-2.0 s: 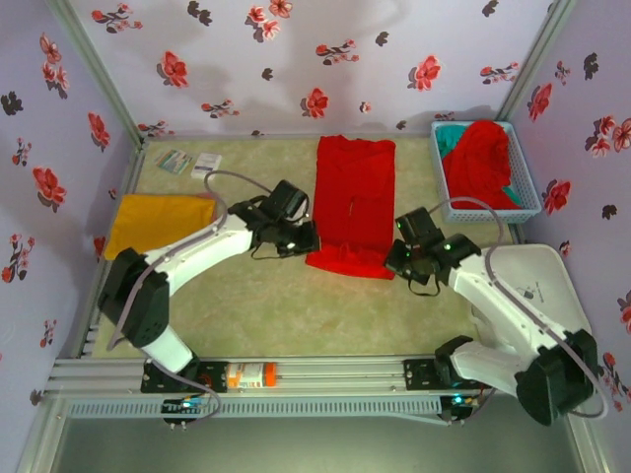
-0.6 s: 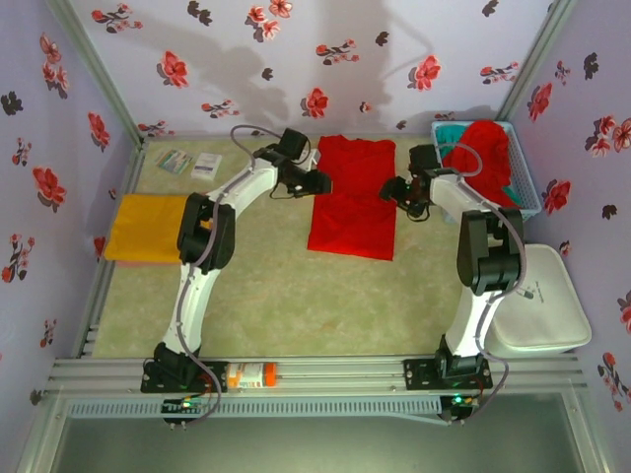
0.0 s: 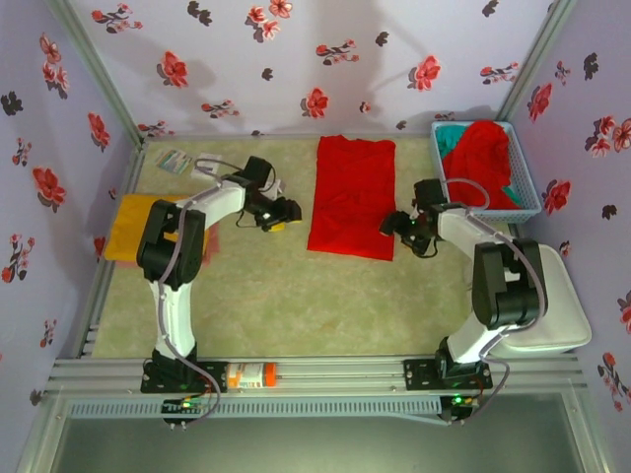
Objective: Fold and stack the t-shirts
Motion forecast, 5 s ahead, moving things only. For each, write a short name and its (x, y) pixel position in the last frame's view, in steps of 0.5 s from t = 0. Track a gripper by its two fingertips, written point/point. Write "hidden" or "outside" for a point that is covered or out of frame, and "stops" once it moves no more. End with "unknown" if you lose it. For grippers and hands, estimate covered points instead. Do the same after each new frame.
red t-shirt: (353, 199) (353, 199) (353, 199) (353, 199) (349, 219) (344, 238) (340, 244) (340, 243) (337, 238) stops
robot's left gripper: (285, 226)/(300, 220) (303, 242)/(315, 237) (311, 245)/(318, 242) (315, 243)/(315, 243) (307, 258)/(307, 258) (306, 288)/(306, 288) (296, 285)/(296, 285) (307, 259)/(307, 259) (293, 237)/(293, 237) (292, 219)/(292, 219) (293, 210)/(294, 210)
robot's right gripper: (384, 232)/(404, 245) (377, 248)/(395, 258) (377, 251)/(392, 259) (384, 256)/(385, 257) (384, 264)/(384, 264) (387, 289)/(387, 289) (391, 282)/(391, 282) (395, 260)/(395, 260) (388, 238)/(388, 238) (384, 223)/(384, 223) (382, 218)/(382, 218)

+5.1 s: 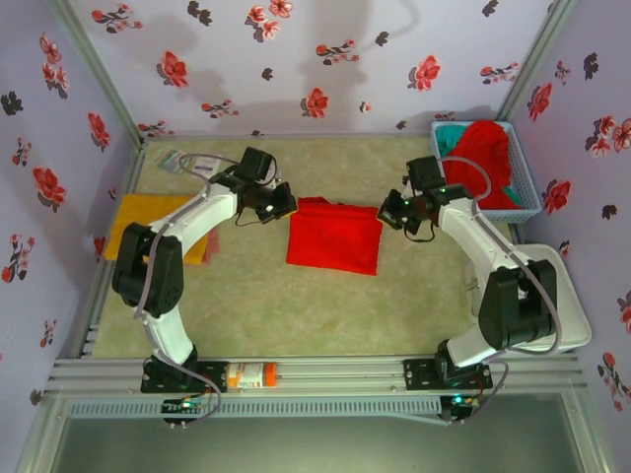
red t-shirt: (334, 236) (336, 230) (335, 229) (334, 229) (333, 229) (333, 229) (338, 230) (341, 230) (311, 228) (274, 225) (239, 220)
robot's left gripper: (294, 209)/(294, 209) (292, 196)/(300, 192) (291, 192)/(304, 186) (305, 215)/(317, 210) (277, 207)/(294, 202) (288, 224)/(306, 222) (299, 228)/(313, 227) (310, 228)/(310, 228) (297, 227)/(297, 227) (266, 213)/(266, 213) (212, 200)/(212, 200)
robot's right gripper: (381, 218)/(381, 218) (377, 202)/(383, 206) (372, 194)/(388, 207) (351, 220)/(368, 232) (355, 218)/(372, 229) (357, 222)/(375, 233) (358, 223)/(375, 234) (359, 226)/(377, 237) (368, 225)/(386, 236) stops

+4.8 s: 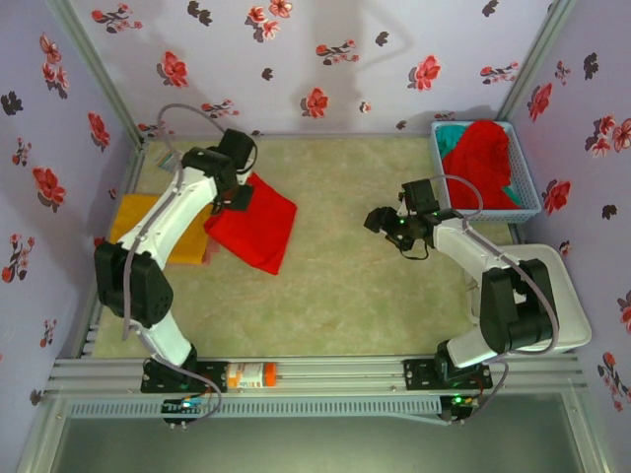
red t-shirt: (251, 223) (221, 216) (190, 209) (180, 209) (172, 212) (162, 218) (157, 224) stops
robot's left gripper: (233, 202)/(233, 202) (187, 199)/(188, 199) (170, 187)/(170, 187) (159, 188)/(160, 188) (141, 195)/(142, 195) (128, 201)/(128, 201) (107, 211)/(133, 210) (96, 198)/(138, 193) (140, 199)/(177, 192) (164, 217)/(199, 213) (170, 225)/(204, 221)
robot's right gripper: (369, 226)/(386, 237) (367, 223)/(383, 234) (363, 220)/(380, 231) (361, 224)/(378, 236) (359, 226)/(376, 237) (358, 227)/(375, 237) (359, 234)/(376, 244) (363, 231)/(384, 241) (395, 213)/(430, 218) (414, 223)/(449, 226) (426, 220)/(460, 227)

